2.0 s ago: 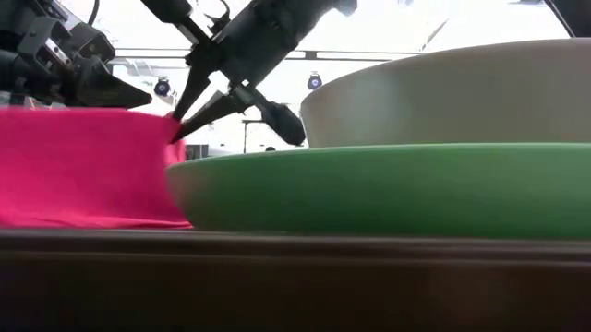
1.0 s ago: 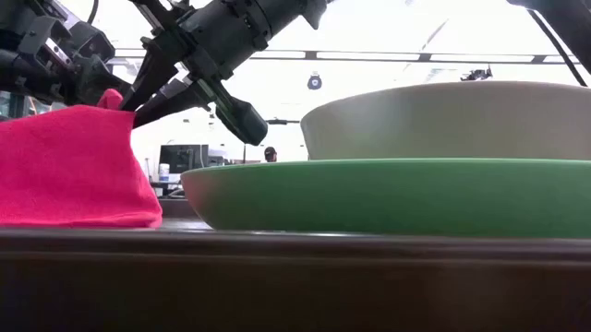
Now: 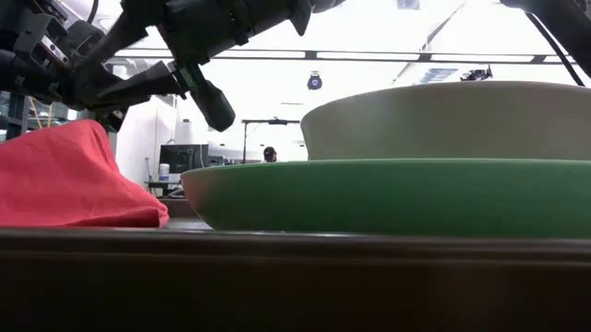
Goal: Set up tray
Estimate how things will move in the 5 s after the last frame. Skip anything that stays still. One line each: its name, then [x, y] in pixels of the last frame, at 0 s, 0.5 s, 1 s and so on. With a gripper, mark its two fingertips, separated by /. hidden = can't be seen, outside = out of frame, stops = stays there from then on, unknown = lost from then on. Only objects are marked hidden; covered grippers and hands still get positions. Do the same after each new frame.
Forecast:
red cloth napkin: [68, 181] [68, 181] [68, 183] [74, 198] [76, 204] [76, 204] [76, 204] [76, 204] [80, 205] [93, 206] [108, 208]
robot's left gripper: [148, 99]/[146, 97] [152, 86]/[150, 83] [154, 20]/[153, 17] [158, 56]/[157, 53] [165, 85]/[165, 83] [164, 88]/[165, 86] [164, 88]/[165, 86] [164, 92]/[165, 90] stops
robot's right gripper: [72, 67]/[90, 88] [206, 98]/[206, 98] [358, 57]/[358, 57] [384, 96]/[385, 96] [227, 21]/[227, 21] [170, 41]/[170, 41] [122, 114]/[122, 114] [112, 162]/[112, 162] [126, 200]/[126, 200] [156, 217]/[156, 217] [184, 211]/[184, 211]

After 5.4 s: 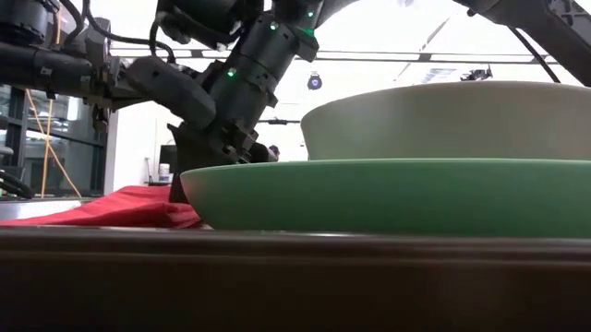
robot's left gripper: [164, 96]/[165, 94] [164, 95]/[165, 93] [164, 95]/[165, 93] [164, 94]/[165, 92] [159, 82]/[158, 80] [153, 100]/[152, 98] [133, 91]/[131, 89] [107, 139]/[102, 138] [119, 164]/[113, 165] [122, 215]/[115, 217] [49, 235]/[38, 235]
robot's right gripper: [173, 209]/[173, 209] [149, 202]/[149, 202] [124, 188]/[124, 188] [114, 95]/[114, 95] [208, 1]/[208, 1] [342, 31]/[342, 31] [353, 55]/[353, 55] [409, 37]/[409, 37] [419, 19]/[419, 19] stops

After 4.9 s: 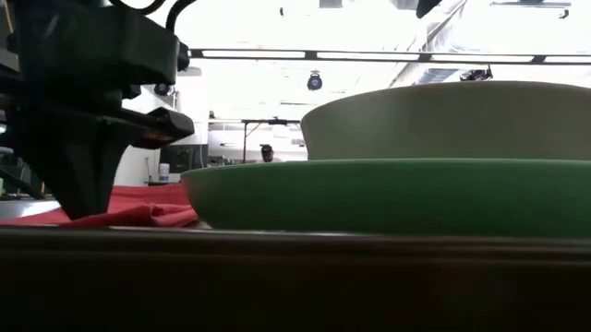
red cloth napkin: [115, 208] [107, 209] [99, 211] [94, 211] stops
robot's left gripper: [85, 232]/[76, 233] outside [79, 151]/[70, 151] [214, 60]/[214, 61] [160, 68]/[160, 68] [159, 70]/[159, 71] [155, 67]/[154, 68] [151, 61]/[151, 62] [150, 61]/[150, 62] [146, 65]/[145, 66] [146, 65]/[145, 65]
robot's right gripper: [416, 18]/[416, 18] [416, 18]/[416, 18] [414, 17]/[414, 17] [416, 25]/[416, 25] [404, 88]/[404, 88] [417, 146]/[420, 147] [404, 165]/[422, 172] [412, 190]/[430, 194] [406, 211]/[423, 214] [408, 228]/[426, 229] [413, 230]/[427, 230]

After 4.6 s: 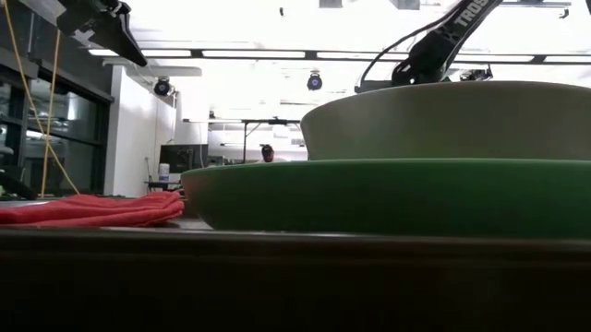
cream-handled knife: hidden hidden hidden hidden hidden hidden [423, 22] hidden hidden [77, 38] [63, 89]
robot's right gripper: [411, 229]/[427, 229] [413, 231]/[428, 231] [415, 234]/[427, 234] [420, 234]/[421, 234] [455, 195]/[456, 195] [486, 146]/[487, 146] [434, 72]/[435, 73] outside outside [80, 61]/[82, 63] [96, 99]/[98, 101]

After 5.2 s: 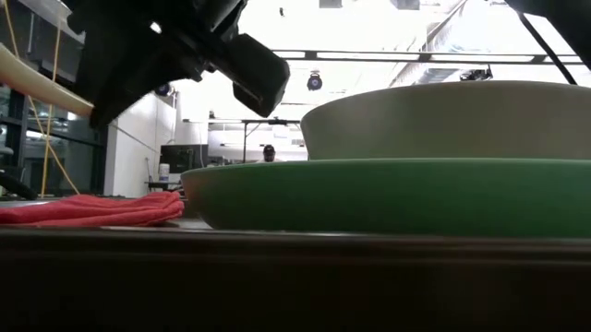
cream-handled knife: [61, 98] [59, 131] [55, 172] [47, 198] [42, 213] stops
robot's right gripper: [83, 111]/[86, 112] [66, 136]/[69, 138] [59, 171]/[62, 173] [52, 192]/[61, 198] [26, 166]/[49, 182] [65, 66]/[80, 82] [222, 124]/[233, 129] [255, 156]/[261, 160] [249, 191]/[258, 194] [250, 219]/[259, 219] [256, 246]/[258, 246]

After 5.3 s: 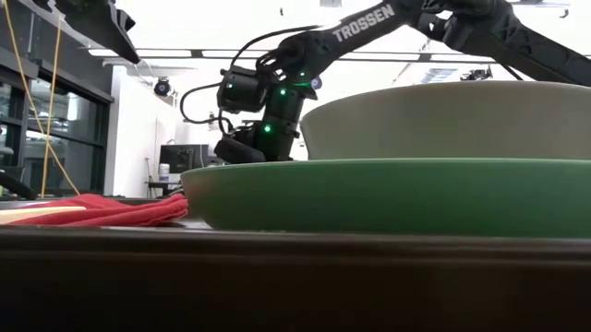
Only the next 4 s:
teal-handled fork: hidden hidden [250, 163] [241, 129] [216, 104] [204, 68] [214, 47] [230, 31] [233, 31]
robot's left gripper: [138, 63]/[137, 63] [138, 63]/[137, 63] [138, 63]/[137, 63] [139, 63]/[138, 63] [139, 63]/[138, 63] [154, 52]/[153, 52] [186, 43]/[184, 43] [212, 32]/[212, 32] [227, 33]/[227, 32]
robot's right gripper: [258, 251]/[258, 251] [244, 195]/[244, 195] [251, 168]/[251, 168] [241, 121]/[241, 121] [201, 87]/[201, 87] [208, 45]/[208, 45] [215, 16]/[215, 16] [230, 6]/[230, 6] [230, 4]/[230, 4]

